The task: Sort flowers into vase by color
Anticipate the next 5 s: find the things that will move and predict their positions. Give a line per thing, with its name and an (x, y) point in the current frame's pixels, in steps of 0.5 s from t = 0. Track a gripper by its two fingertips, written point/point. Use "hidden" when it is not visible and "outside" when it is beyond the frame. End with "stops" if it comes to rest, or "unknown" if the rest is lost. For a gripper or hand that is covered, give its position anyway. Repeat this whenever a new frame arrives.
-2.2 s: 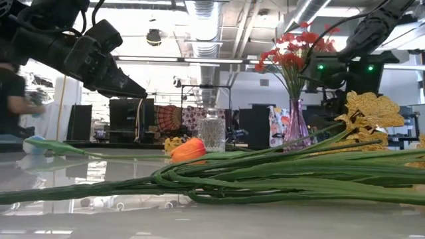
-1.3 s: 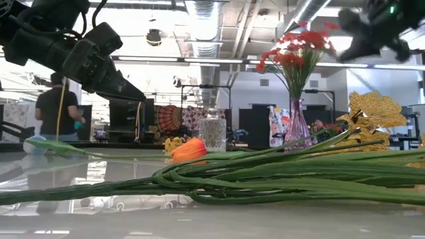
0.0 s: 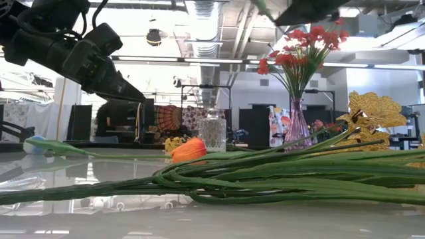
orange tulip: (264, 9) (268, 3) (269, 11) (270, 19) (272, 27) (273, 35) (279, 38) (285, 40) (279, 44) (249, 72) hidden
purple glass vase: (297, 129) (297, 129) (297, 129) (297, 129) (303, 129) (317, 129) (330, 128) (344, 128) (347, 128) stops
red flower bouquet: (300, 60) (300, 60) (300, 62) (299, 65) (303, 68) (314, 71) (327, 71) (343, 68) (347, 67) (349, 65) (350, 62)
robot's right gripper: (276, 23)/(276, 23) (270, 11)/(271, 11) (276, 25)/(276, 25) (272, 34)/(272, 34) (272, 43)/(272, 43) (277, 51)/(277, 51) (289, 51)/(289, 51) (299, 54)/(299, 54) (301, 49)/(303, 49) (305, 48)/(308, 46) (296, 30)/(298, 30)

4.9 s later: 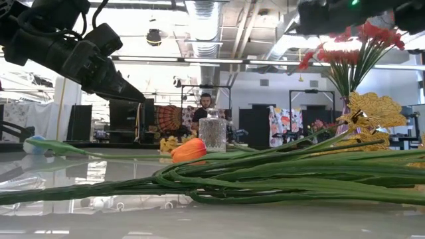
purple glass vase: (347, 128) (347, 128) (347, 128) (347, 128) (337, 128) (335, 128) (333, 128) (322, 129) (318, 129) stops
red flower bouquet: (350, 62) (348, 62) (347, 62) (349, 60) (352, 56) (345, 57) (329, 60) (315, 63) (310, 64) stops
robot's right gripper: (297, 32)/(299, 31) (285, 48)/(286, 51) (388, 122)/(390, 121) (379, 134)/(380, 134) (334, 134)/(335, 134) (365, 137)/(366, 136) (343, 123)/(344, 123) (330, 132)/(330, 132) (283, 111)/(284, 112) outside (265, 61)/(266, 62)

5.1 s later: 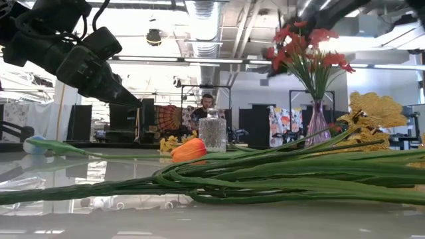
orange tulip: hidden hidden hidden hidden hidden hidden (251, 77) hidden hidden (312, 7) (309, 27)
red flower bouquet: (310, 64) (310, 64) (312, 61) (315, 57) stops
robot's right gripper: (265, 76)/(266, 76) (258, 116)/(258, 116) (259, 130)/(263, 131) (259, 141)/(262, 142) (262, 152)/(264, 151) (264, 153)/(264, 153) (252, 105)/(252, 105) (272, 19)/(272, 19) outside (310, 8)/(310, 8) (308, 36)/(308, 36)

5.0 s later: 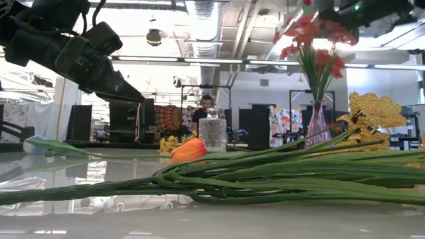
orange tulip: (309, 27) (305, 30) (308, 36) (313, 48) (313, 49) (298, 50) (270, 114) (269, 148) (273, 149) stops
purple glass vase: (318, 129) (318, 129) (322, 128) (355, 132) (401, 140) stops
red flower bouquet: (315, 57) (310, 62) (313, 64) (316, 89) (315, 131) (315, 137) (315, 137) (315, 137) (315, 137) (315, 137) (305, 138)
robot's left gripper: (143, 99)/(140, 96) (143, 99)/(140, 96) (142, 100)/(139, 97) (143, 100)/(140, 97) (143, 100)/(140, 97) (147, 90)/(144, 86) (146, 87)/(141, 81) (146, 88)/(141, 83) (145, 89)/(140, 84) (145, 91)/(140, 86) (143, 94)/(138, 89)
robot's right gripper: (308, 36)/(308, 36) (303, 40)/(303, 40) (306, 51)/(306, 51) (311, 67)/(311, 67) (315, 57)/(315, 57) (303, 44)/(303, 44) (303, 108)/(303, 108) (327, 129)/(328, 133) (350, 129)/(361, 129) (371, 152)/(379, 148) (370, 156)/(372, 153)

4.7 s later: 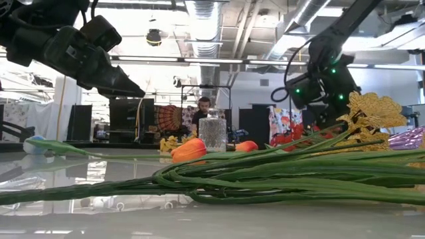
orange tulip: (273, 149) (273, 149) (273, 149) (273, 149) (273, 149) (273, 149) (273, 149) (273, 149) (273, 149) (273, 149) (296, 62)
purple glass vase: (402, 141) (397, 139) (353, 128) (309, 118) (303, 127) (300, 129) stops
red flower bouquet: (315, 137) (299, 139) (298, 92) (298, 46) (292, 51) stops
robot's left gripper: (143, 94)/(138, 89) (142, 96)/(137, 91) (142, 97)/(137, 93) (142, 97)/(137, 92) (142, 97)/(137, 92) (140, 100)/(135, 96) (138, 103)/(133, 100) (138, 103)/(133, 100) (138, 103)/(133, 100) (139, 101)/(134, 98) (141, 100)/(137, 96)
robot's right gripper: (376, 157)/(382, 152) (356, 153)/(358, 151) (290, 82)/(295, 84) (289, 82)/(294, 84) (292, 104)/(297, 105) (287, 107)/(300, 108) (292, 104)/(306, 103) (315, 82)/(323, 100) (314, 148)/(323, 147) (336, 177)/(337, 176) (308, 71)/(308, 71)

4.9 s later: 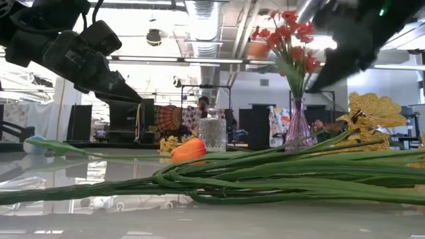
orange tulip: (290, 74) (322, 15) (330, 17) (328, 20) (321, 27) (308, 21) (299, 18) (300, 17) (300, 16) (295, 28) (292, 38)
purple glass vase: (299, 129) (299, 129) (299, 129) (299, 129) (284, 129) stops
red flower bouquet: (292, 53) (292, 53) (292, 53) (292, 53) (274, 59) stops
robot's left gripper: (140, 99)/(136, 95) (139, 104)/(134, 101) (139, 105)/(135, 101) (138, 107)/(133, 104) (138, 107)/(133, 104) (138, 108)/(134, 105) stops
robot's right gripper: (310, 93)/(310, 93) (318, 25)/(318, 25) (325, 25)/(325, 25) (322, 33)/(322, 33) (316, 39)/(316, 39) (301, 32)/(301, 32) (293, 31)/(293, 31) (295, 28)/(295, 28) (296, 27)/(296, 27) (289, 44)/(289, 44) (282, 65)/(282, 65)

